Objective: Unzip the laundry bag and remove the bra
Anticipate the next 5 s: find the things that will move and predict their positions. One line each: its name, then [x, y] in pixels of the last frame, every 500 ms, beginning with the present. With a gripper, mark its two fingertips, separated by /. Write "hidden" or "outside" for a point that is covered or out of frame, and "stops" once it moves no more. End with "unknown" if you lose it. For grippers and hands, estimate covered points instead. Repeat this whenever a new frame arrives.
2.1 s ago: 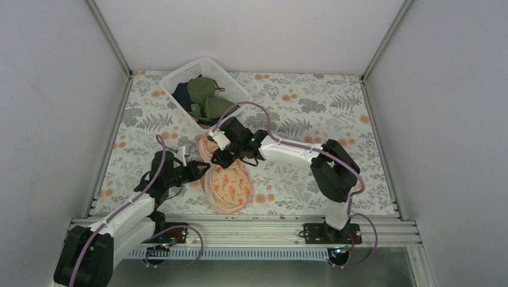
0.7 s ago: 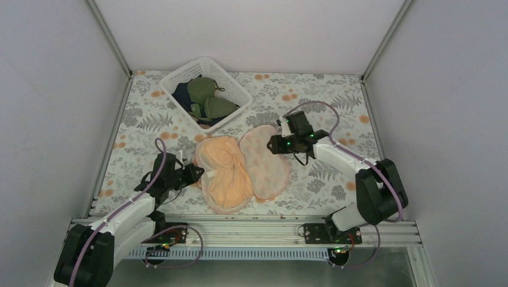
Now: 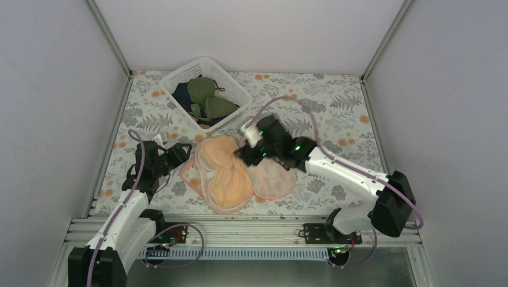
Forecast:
peach bra: [225, 173] [225, 173] [225, 173] [226, 173] [226, 174] [226, 171] [222, 158] [208, 140] [187, 114] [181, 91] [195, 101]
robot's left gripper: [181, 152]/[191, 146] [191, 139]/[202, 137] [197, 136]/[208, 136] [198, 147]/[208, 147] [204, 149]/[209, 149] [208, 147]/[208, 147] [206, 133]/[206, 133] [185, 109]/[185, 109] [148, 85]/[148, 85] [154, 67]/[154, 67] [169, 74]/[169, 74]
robot's right gripper: [235, 153]/[246, 142] [233, 198]/[234, 179] [238, 206]/[234, 187] [238, 204]/[233, 187] [237, 204]/[233, 192] [237, 194]/[237, 193] [237, 180]/[237, 180] [229, 154]/[229, 153] [205, 116]/[205, 115] [215, 98]/[216, 98] [224, 108]/[232, 103]

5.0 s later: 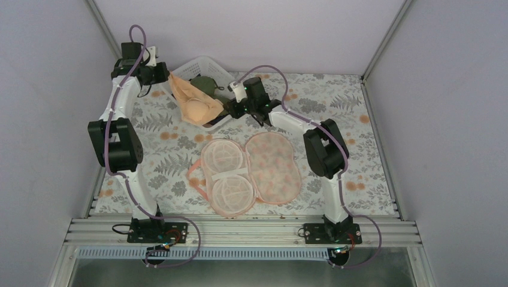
peach bra: [195, 101] [195, 100] [195, 99] [195, 98] [184, 95] [183, 98] [190, 96] [198, 98] [202, 100] stops
robot's left gripper: [169, 73]/[169, 73] [170, 76]/[170, 76] [170, 75]/[170, 75] [169, 74]/[170, 74] [165, 71]/[165, 71] [153, 65]/[154, 65] [169, 60]/[169, 60] [183, 68]/[183, 68] [184, 63]/[190, 65] [177, 48]/[196, 54] [168, 84]/[188, 85]
robot's right gripper: [223, 107]/[231, 102] [206, 123]/[213, 105] [189, 127]/[194, 111] [189, 116]/[191, 111] [188, 101]/[188, 101] [184, 98]/[184, 97] [212, 93]/[213, 93] [219, 95]/[220, 95] [221, 96]/[227, 94] [226, 83]/[245, 76] [280, 121]/[300, 121]

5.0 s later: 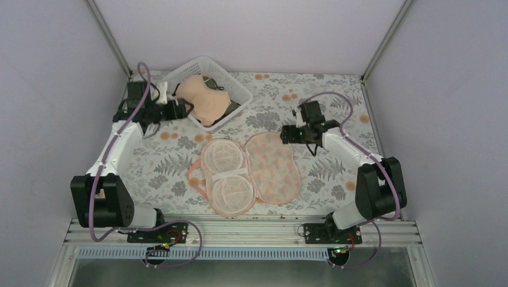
pink patterned mesh laundry bag: [249, 174] [249, 174] [248, 174] [248, 170] [238, 171] [235, 174] [234, 174] [233, 174] [232, 174] [239, 170] [269, 158]
robot's left gripper: [176, 108]/[193, 106] [190, 176]/[201, 169] [202, 179]/[210, 174] [210, 175]/[210, 175] [215, 174]/[216, 174] [214, 173]/[215, 173] [196, 173]/[205, 165] [195, 171]/[205, 159] [190, 169]/[200, 156] [189, 171]/[199, 158] [182, 168]/[192, 154]
robot's right gripper: [281, 136]/[300, 136] [283, 158]/[299, 160] [284, 159]/[289, 159] [282, 145]/[282, 145] [234, 156]/[234, 156] [206, 169]/[215, 166] [236, 154]/[253, 151] [239, 164]/[250, 162] [243, 162]/[250, 161] [263, 159]/[263, 159] [285, 144]/[305, 148]

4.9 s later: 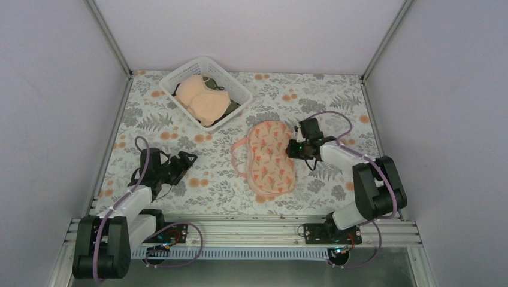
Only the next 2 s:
robot's left gripper: [186, 170]/[196, 156] [162, 145]/[176, 132] [132, 116]/[155, 113] [159, 123]/[181, 128] [165, 121]/[188, 129]
robot's right gripper: [286, 151]/[292, 152] [295, 115]/[318, 116] [303, 112]/[328, 107] [309, 127]/[332, 124] [309, 124]/[332, 121]

